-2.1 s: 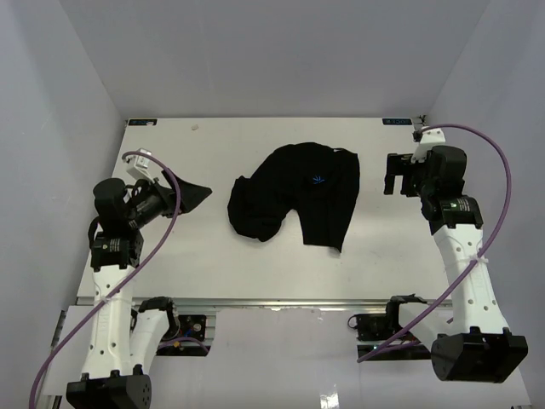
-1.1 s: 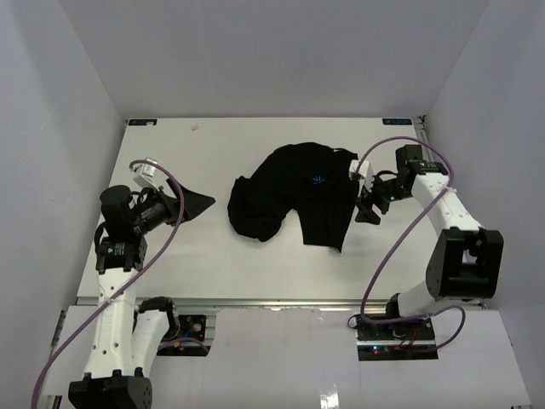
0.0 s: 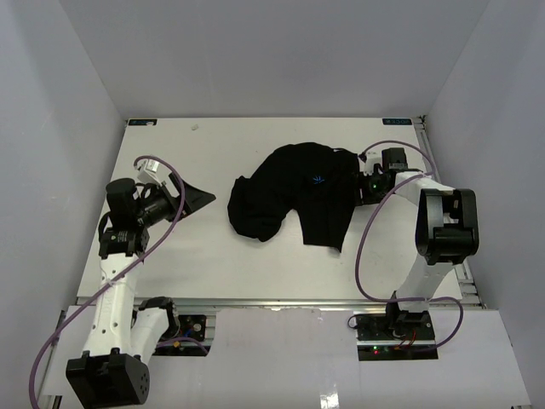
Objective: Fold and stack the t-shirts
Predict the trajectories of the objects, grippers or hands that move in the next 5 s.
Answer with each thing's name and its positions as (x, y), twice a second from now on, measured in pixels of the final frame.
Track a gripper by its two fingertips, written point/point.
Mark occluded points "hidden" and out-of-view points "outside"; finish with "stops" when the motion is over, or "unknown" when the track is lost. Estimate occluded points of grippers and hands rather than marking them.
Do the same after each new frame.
black t-shirt: (301, 190) (301, 190) (301, 190) (301, 191) (300, 192) (299, 193) (304, 193) (311, 192) (334, 183) (350, 174) (332, 132)
robot's left gripper: (200, 205)/(214, 197) (200, 205)/(215, 197) (200, 206)/(214, 197) (199, 205)/(214, 197) (200, 206)/(214, 198) (199, 207)/(214, 198) (203, 216)/(216, 206) (226, 228)/(240, 217) (235, 233)/(254, 223) (252, 233)/(274, 226) (239, 215)/(261, 213)
robot's right gripper: (349, 204)/(362, 202) (344, 202)/(357, 200) (343, 204)/(355, 201) (345, 207)/(355, 205) (349, 205)/(352, 205) (347, 212)/(347, 212) (356, 197)/(356, 197) (375, 181)/(375, 181) (424, 141)/(424, 140) (426, 115)/(427, 114) (333, 35)/(333, 35)

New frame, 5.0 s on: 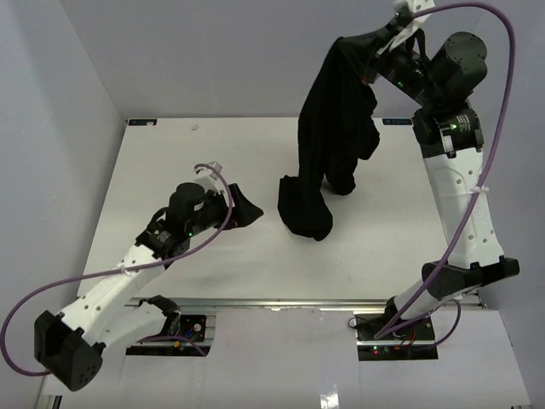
black t-shirt: (332, 132) (310, 137) (322, 157) (319, 163) (323, 163) (332, 168) (315, 181) (300, 193) (289, 201) stops
robot's left gripper: (240, 215)/(262, 213) (236, 219)/(257, 218) (264, 229)/(290, 234) (283, 218)/(308, 231) (291, 228)/(292, 228) (249, 180)/(250, 180) (244, 194)/(246, 194) (230, 198)/(232, 198) (220, 194)/(223, 193) (204, 189)/(221, 176) (234, 173)/(254, 171)
robot's right gripper: (339, 39)/(340, 39) (329, 15)/(329, 14) (352, 64)/(352, 63) (350, 69)/(351, 69) (360, 68)/(361, 68) (385, 84)/(385, 83) (396, 87)/(397, 87) (377, 113)/(378, 113) (358, 134)/(358, 134) (344, 121)/(344, 121) (335, 124)/(335, 124)

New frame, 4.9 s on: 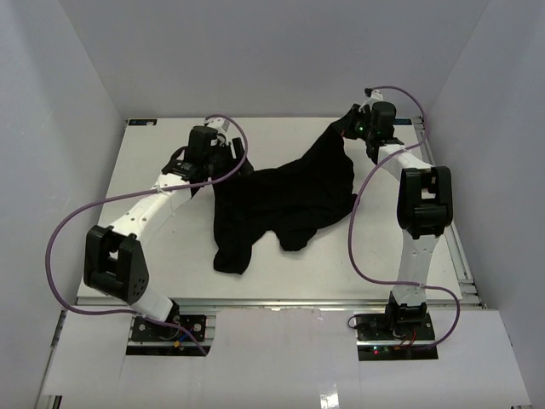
black t-shirt: (287, 199) (287, 199) (287, 199) (288, 197) (297, 189) (309, 186) (328, 181) (333, 173) (316, 203) (309, 214) (310, 214)
robot's left gripper: (231, 172)/(251, 169) (224, 186)/(243, 189) (225, 187)/(238, 191) (230, 190)/(231, 190) (200, 167)/(201, 166) (194, 171)/(195, 171) (192, 175)/(193, 175) (177, 164)/(178, 164) (209, 192)/(210, 192) (207, 196)/(210, 194) (200, 175)/(216, 167)
robot's right gripper: (335, 123)/(336, 123) (335, 125)/(335, 125) (335, 128)/(336, 128) (340, 128)/(340, 128) (380, 118)/(380, 118) (419, 118)/(420, 118) (449, 105)/(450, 105) (485, 69)/(486, 69) (409, 141)/(410, 141) (391, 148)/(391, 148) (391, 142)/(392, 142)

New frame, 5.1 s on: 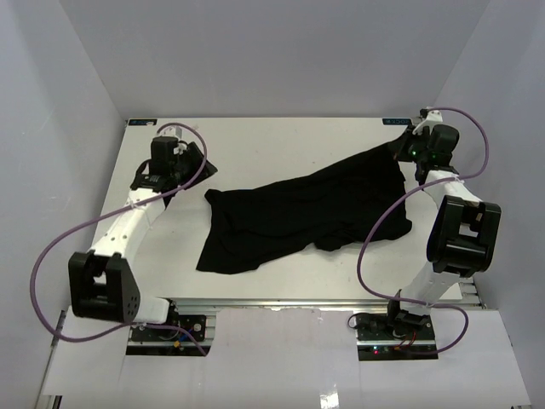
black t-shirt: (311, 214) (311, 214) (311, 214) (311, 214) (311, 213) (310, 211) (310, 177) (321, 121) (321, 105) (306, 134) (302, 179)
robot's left gripper: (203, 178)/(217, 170) (225, 221)/(242, 213) (228, 229)/(243, 223) (230, 228)/(242, 224) (232, 228)/(236, 227) (232, 203)/(233, 202) (173, 118)/(174, 117) (145, 62)/(146, 62) (77, 38)/(78, 37) (65, 38)/(66, 37) (164, 112)/(165, 111)
robot's right gripper: (391, 143)/(391, 143) (390, 146)/(390, 146) (389, 147)/(390, 147) (389, 147)/(390, 147) (389, 147)/(390, 147) (393, 145)/(393, 145) (430, 100)/(431, 100) (491, 28)/(492, 27) outside outside (425, 106)/(425, 106)

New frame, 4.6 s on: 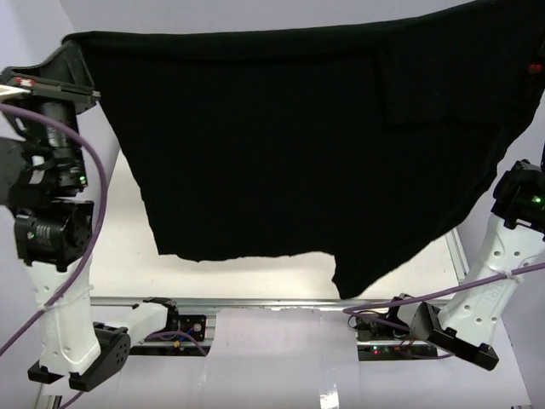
black t-shirt: (307, 139) (302, 184) (298, 221) (299, 212) (299, 205) (297, 200) (296, 201) (296, 202) (296, 206) stops
robot's left gripper: (71, 40)/(73, 39) (168, 117)/(169, 116) (196, 156)/(197, 156) (198, 141)/(199, 141) (196, 131)/(197, 130) (197, 128)/(197, 128) (196, 138)/(197, 138) (194, 137)/(194, 136) (194, 144)/(194, 144) (194, 150)/(195, 150) (195, 157)/(196, 156)
robot's right gripper: outside (416, 113)/(417, 113) (379, 141)/(380, 141) (377, 129)/(377, 129) (376, 125)/(376, 125) (376, 120)/(376, 120) (377, 131)/(377, 131) (380, 134)/(380, 134) (381, 142)/(381, 142) (381, 152)/(381, 152) (382, 156)/(382, 156)

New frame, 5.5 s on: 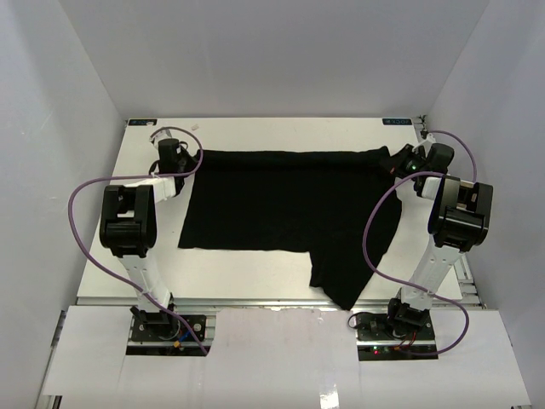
robot's left gripper: (195, 161)/(196, 160) (195, 163)/(196, 162) (196, 165)/(196, 164) (196, 165)/(197, 164) (188, 179)/(203, 166) (186, 161)/(198, 153) (186, 202)/(196, 193) (185, 237)/(200, 222) (179, 256)/(191, 241) (179, 255)/(188, 244) (183, 247)/(185, 244)
robot's right gripper: (382, 161)/(382, 161) (382, 164)/(382, 165) (382, 168)/(383, 168) (382, 172)/(384, 173) (387, 170)/(395, 175) (386, 159)/(397, 158) (380, 198)/(389, 188) (377, 263)/(378, 242) (379, 268)/(379, 246) (380, 271)/(380, 250) (381, 274)/(380, 253)

